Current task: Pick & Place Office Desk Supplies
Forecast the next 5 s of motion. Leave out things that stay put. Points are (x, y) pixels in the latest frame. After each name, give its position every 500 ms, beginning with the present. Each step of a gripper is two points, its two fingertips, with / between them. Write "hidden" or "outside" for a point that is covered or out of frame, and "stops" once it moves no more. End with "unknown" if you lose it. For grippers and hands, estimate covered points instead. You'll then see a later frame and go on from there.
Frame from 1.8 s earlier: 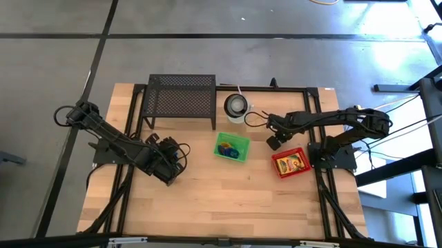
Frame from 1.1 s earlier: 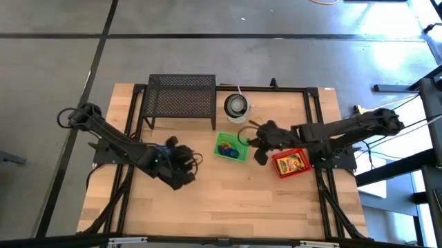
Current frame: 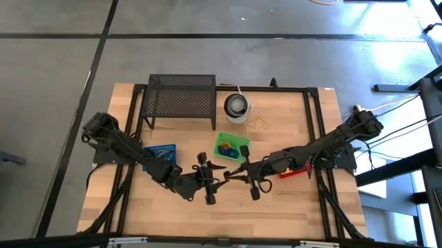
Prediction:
small black binder clip: (227, 176) (227, 176) (227, 178) (225, 180) (217, 179) hidden hidden hidden hidden hidden hidden
robot's left gripper: (226, 168)/(229, 180) (231, 171)/(232, 183) (232, 180)/(232, 182) (232, 182)/(232, 183) (211, 171)/(211, 172) (167, 156)/(168, 156) (158, 156)/(160, 159) (156, 154)/(160, 158) (164, 151)/(169, 155) (168, 146)/(172, 151) (169, 144)/(173, 149)
robot's right gripper: (225, 177)/(225, 177) (226, 178)/(226, 178) (226, 179)/(226, 178) (227, 182)/(225, 175) (226, 180)/(225, 170) (226, 179)/(225, 170) (226, 179)/(225, 170) (226, 177)/(225, 168) (225, 163)/(226, 155) (259, 136)/(264, 129) (265, 130)/(269, 125)

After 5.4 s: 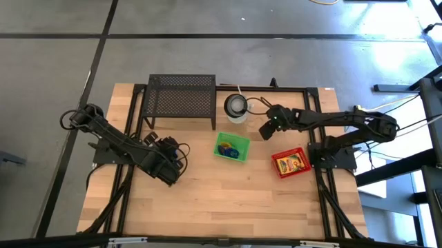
tan rubber band: (258, 123) (258, 123) (258, 124) (258, 124) (256, 124) (250, 125) (244, 132) (239, 143) (236, 157) stops
robot's left gripper: (170, 143)/(174, 148) (171, 142)/(175, 147) (172, 142)/(176, 147) (172, 143)/(176, 148) (173, 146)/(177, 151) (176, 146)/(180, 151) (191, 150)/(195, 156) (214, 157)/(217, 166) (229, 153)/(232, 166) (232, 156)/(234, 169) (235, 157)/(237, 169)
robot's right gripper: (263, 126)/(268, 122) (260, 126)/(267, 120) (261, 126)/(264, 123) (261, 127)/(261, 127) (258, 128)/(258, 128) (254, 124)/(254, 124) (246, 127)/(246, 127) (243, 141)/(243, 141) (239, 156)/(239, 156) stops

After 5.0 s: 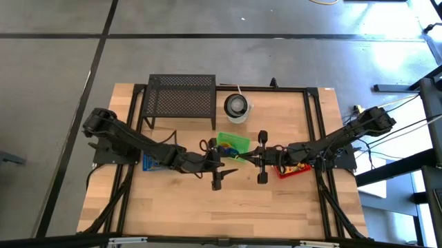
tan rubber band: (236, 157) (235, 159) (236, 162) (227, 157) (220, 152) hidden hidden hidden hidden hidden hidden
robot's left gripper: (235, 157)/(237, 169) (240, 163)/(241, 172) (240, 167)/(240, 167) (239, 168)/(239, 168) (214, 153)/(214, 153) (175, 146)/(175, 146) (160, 149)/(160, 149) (154, 150)/(154, 150) (156, 152)/(158, 153) (159, 155)/(165, 159) (166, 165)/(170, 170)

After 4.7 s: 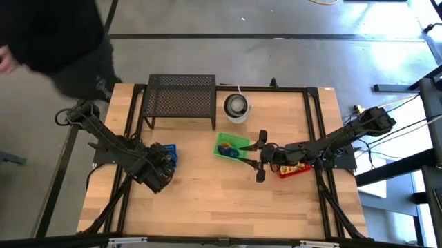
blue plastic basket: (160, 157) (160, 157) (160, 157) (159, 158) (164, 157) (175, 158) (181, 163) (181, 156) (175, 134) (169, 113) (164, 99)
robot's left gripper: (160, 155)/(165, 160) (167, 165)/(171, 172) (173, 156)/(180, 159) (175, 154)/(181, 157) (176, 158)/(180, 160) (189, 172)/(190, 173) (188, 178)/(189, 180) (189, 181)/(189, 181) (205, 175)/(205, 176) (187, 132)/(187, 132) (168, 115)/(168, 115)

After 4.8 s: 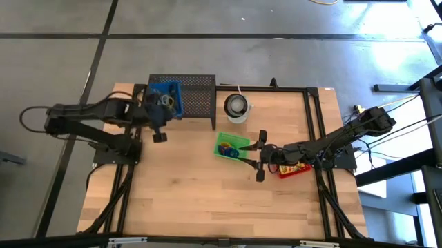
tan rubber band: (167, 101) hidden hidden hidden hidden hidden hidden hidden (149, 97) stops
blue plastic basket: (166, 100) (161, 98) (157, 96) (153, 94) stops
robot's left gripper: (173, 117)/(173, 117) (164, 111)/(165, 111) (161, 107)/(161, 107) (158, 107)/(159, 108) (158, 106)/(159, 109) (157, 104)/(158, 107) (156, 104)/(159, 109) (157, 97)/(161, 103) (187, 111)/(189, 118) (209, 150)/(207, 158) (220, 151)/(218, 156)

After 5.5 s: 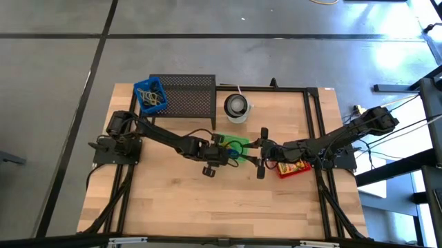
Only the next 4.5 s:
green plastic basket: (231, 147) (227, 154) (212, 163) (207, 156) (207, 148) (207, 147) (206, 147) (209, 149) (213, 156) (212, 158)
robot's left gripper: (223, 154)/(222, 158) (221, 162)/(221, 163) (198, 165)/(198, 165) (191, 157)/(190, 158) (194, 149)/(192, 153) (211, 155)/(213, 161) (218, 152)/(222, 158) (218, 159)/(220, 164) (217, 172)/(217, 172) (209, 175)/(209, 175)

